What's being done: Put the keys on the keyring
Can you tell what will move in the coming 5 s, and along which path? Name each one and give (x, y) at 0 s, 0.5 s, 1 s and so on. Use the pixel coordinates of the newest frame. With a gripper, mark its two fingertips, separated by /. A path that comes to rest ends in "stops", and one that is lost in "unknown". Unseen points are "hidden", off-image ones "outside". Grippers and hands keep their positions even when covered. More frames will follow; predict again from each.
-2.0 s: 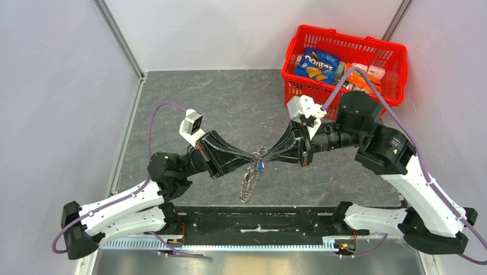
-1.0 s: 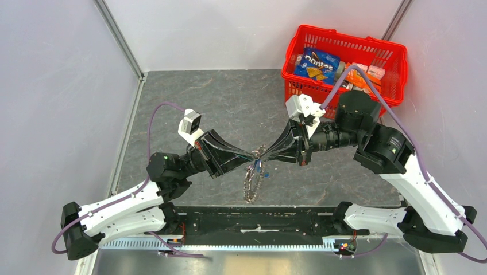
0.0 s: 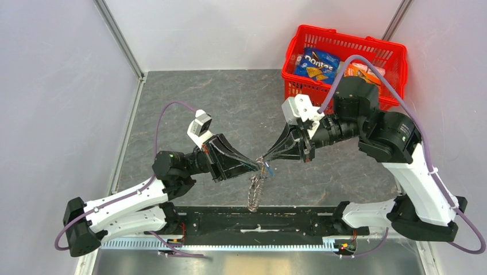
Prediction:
large metal keyring with small rings: (256, 185) (253, 193) (257, 199) (254, 206) (245, 210) (247, 216) (248, 219) (255, 216) (260, 217) (260, 217) (255, 217)
key with blue tag: (269, 169) (265, 175) (262, 177) (265, 187) (261, 199) (260, 203) (261, 206) (263, 204) (263, 202) stops
robot's left gripper: (258, 167)/(258, 167) (254, 176)/(254, 176) (253, 181)/(253, 181) (253, 186)/(253, 186) (249, 193)/(249, 193) (250, 198)/(250, 198) (252, 201)/(252, 201) (257, 200)/(257, 200) (258, 200)/(258, 200) (254, 201)/(254, 201) (250, 201)/(250, 201)
robot's right gripper: (263, 157)/(263, 157) (255, 161)/(255, 161) (250, 168)/(250, 168) (252, 178)/(252, 178) (249, 187)/(249, 187) (250, 190)/(250, 190) (251, 194)/(251, 194) (260, 193)/(260, 193) (254, 189)/(254, 189) (275, 196)/(270, 184) (253, 195)/(250, 187)

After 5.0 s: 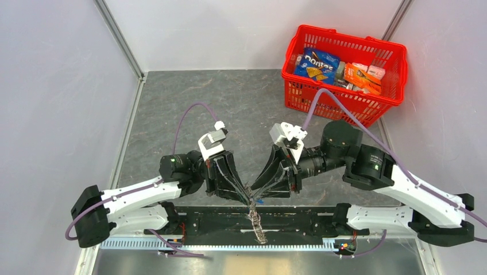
large metal keyring with small rings: (255, 217) (254, 214) (259, 210) (260, 210) (260, 208) (260, 204) (261, 204) (261, 204) (262, 203) (264, 204) (266, 208)
key with blue tag: (259, 201) (257, 200) (256, 194) (256, 189) (256, 188) (256, 186) (253, 184) (252, 182) (252, 181) hidden hidden
robot's left gripper: (250, 201)/(250, 201) (248, 199)/(248, 199) (251, 193)/(251, 193) (251, 192)/(251, 192) (252, 189)/(252, 189) (252, 187)/(252, 187) (250, 187)/(250, 187) (250, 187)/(250, 187) (250, 187)/(250, 187) (253, 186)/(250, 188) (250, 184)/(247, 191)
robot's right gripper: (253, 195)/(251, 187) (274, 194)/(271, 183) (262, 199)/(259, 190) (270, 201)/(268, 192) (264, 202)/(261, 192) (262, 198)/(260, 190) (257, 195)/(255, 186) (253, 191)/(252, 183) (252, 188)/(252, 188) (257, 190)/(257, 190) (264, 194)/(264, 194)

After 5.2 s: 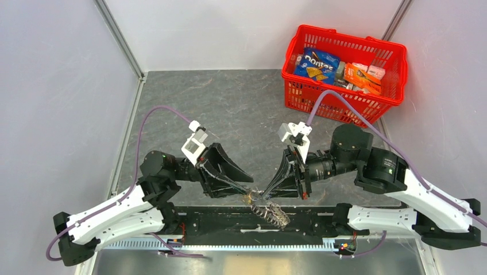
large metal keyring with small rings: (267, 210) (261, 207) (249, 201) (249, 203) (252, 207) (253, 207) (253, 207) (251, 205) (257, 203) (256, 198) (260, 202)
key with blue tag: hidden hidden hidden hidden hidden hidden (246, 191) (245, 190) (250, 185) (254, 183) (256, 185)
robot's left gripper: (253, 180)/(248, 190) (249, 176)/(243, 195) (245, 180)/(242, 193) (239, 182)/(236, 192) (242, 182)/(240, 189) (242, 182)/(241, 188) (244, 182)/(243, 186) (244, 186)/(244, 186) (239, 187)/(239, 187) (236, 183)/(236, 183) (252, 176)/(249, 187)
robot's right gripper: (262, 195)/(262, 195) (259, 195)/(259, 195) (245, 188)/(245, 188) (244, 190)/(244, 190) (247, 192)/(247, 192) (247, 192)/(247, 192) (247, 193)/(247, 193) (246, 193)/(246, 193) (252, 188)/(252, 188) (253, 184)/(253, 184) (255, 189)/(255, 189)

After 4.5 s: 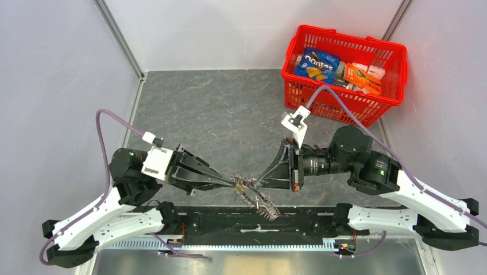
large metal keyring with small rings: (256, 198) (260, 202) (262, 202) (262, 201) (263, 201) (264, 200) (261, 195) (260, 189) (260, 169) (265, 163) (274, 169)
key with blue tag: (254, 183) (256, 185) hidden hidden hidden (255, 170) (248, 166) (242, 164) (251, 153) hidden hidden
robot's left gripper: (236, 183)/(236, 183) (252, 176)/(249, 187) (252, 178)/(250, 185) (252, 182)/(251, 184) (252, 183)/(252, 183) (252, 182)/(252, 182) (251, 182)/(251, 182) (250, 179)/(250, 179) (247, 176)/(245, 183) (243, 175)/(242, 185) (239, 171)/(238, 182)
robot's right gripper: (253, 184)/(253, 184) (256, 189)/(256, 189) (257, 188)/(257, 188) (257, 185)/(257, 185) (257, 184)/(257, 184) (258, 181)/(258, 181) (254, 176)/(254, 176) (252, 166)/(252, 166) (261, 152)/(261, 152) (272, 138)/(272, 138) (278, 153)/(278, 153)

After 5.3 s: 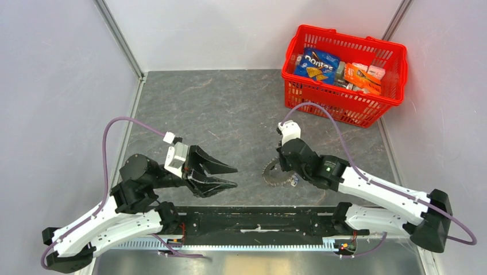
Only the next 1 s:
large metal keyring with small rings: (279, 172) (267, 164) (253, 157)
robot's right gripper: (280, 155)/(280, 155) (265, 154)/(265, 154) (243, 138)/(254, 135)

